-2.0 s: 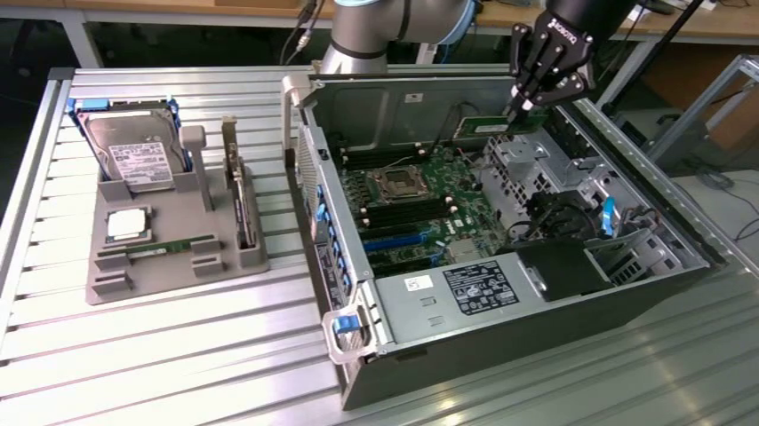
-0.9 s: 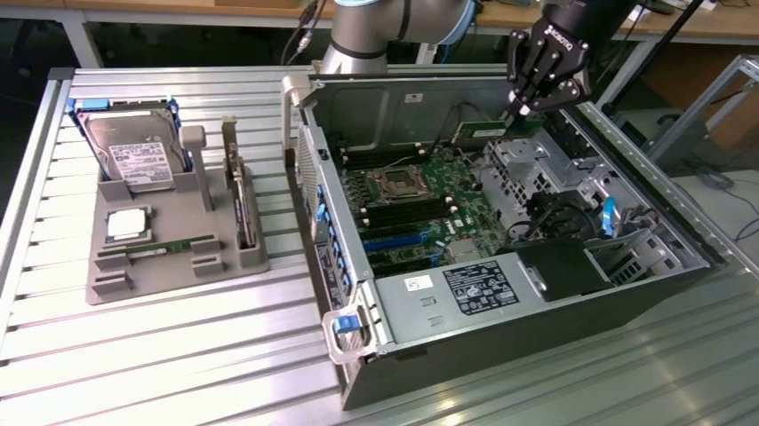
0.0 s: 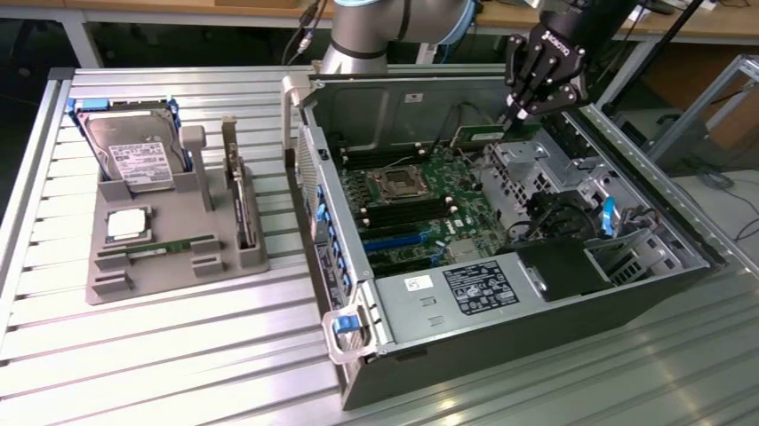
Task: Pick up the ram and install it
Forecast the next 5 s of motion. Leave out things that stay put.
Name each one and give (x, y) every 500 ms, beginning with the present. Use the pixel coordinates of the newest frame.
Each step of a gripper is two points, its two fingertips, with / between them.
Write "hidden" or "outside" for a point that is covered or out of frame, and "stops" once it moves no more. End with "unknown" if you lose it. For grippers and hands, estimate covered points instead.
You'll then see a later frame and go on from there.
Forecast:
green RAM stick: (497, 133) (495, 135) (494, 137) (493, 139) (492, 140) (490, 142) (489, 143) (488, 145) stops
gripper: (509, 128)/(510, 129) (509, 129)/(509, 130) (508, 130)/(509, 132) (507, 132)/(508, 133) (506, 133)/(507, 134) (504, 135)/(505, 136) (503, 137)/(504, 138) (502, 138)/(503, 140) (500, 140)/(501, 141) stops

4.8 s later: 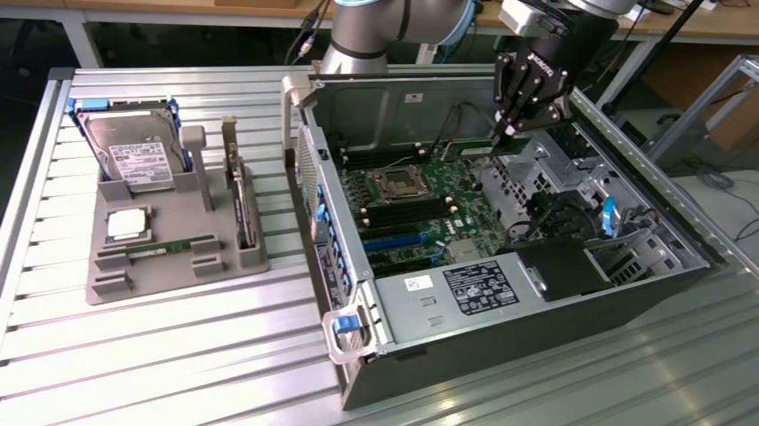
green RAM stick: (485, 149) (484, 150) (483, 151) (483, 153) (482, 155) (481, 156) (480, 157) stops
gripper: (498, 143)/(499, 144) (497, 144)/(498, 145) (496, 145)/(497, 147) (495, 147)/(496, 148) (494, 148)/(495, 150) (494, 150)/(494, 151) (493, 151)/(494, 152) stops

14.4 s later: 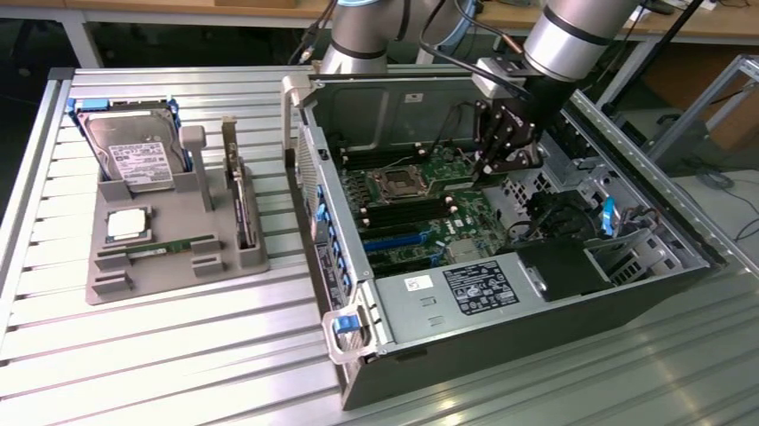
green RAM stick: (466, 185) (465, 185) (465, 186) (464, 187) (464, 187) (463, 188) (463, 189) (457, 192) (448, 194) (435, 196) (428, 197)
gripper: (478, 179)/(479, 180) (478, 179)/(478, 181) (477, 181)/(478, 182) (476, 182)/(477, 183) (476, 182)/(477, 183) (476, 183)/(476, 184) (475, 184)/(476, 185) (470, 187)/(471, 188) (460, 189)/(461, 190) (445, 192)/(446, 193) (439, 193)/(440, 194)

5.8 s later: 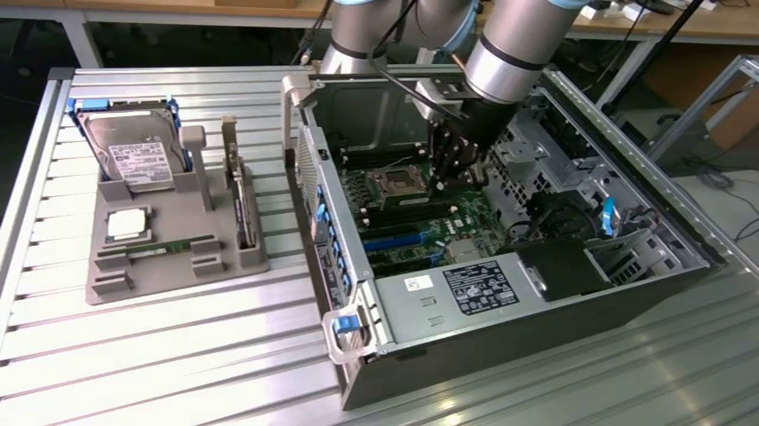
green RAM stick: (421, 200) (418, 202) (416, 204) (414, 206) (412, 207) (411, 209) stops
gripper: (433, 194)/(434, 195) (431, 199)/(432, 200) (428, 198)/(428, 199) (425, 201)/(425, 202) stops

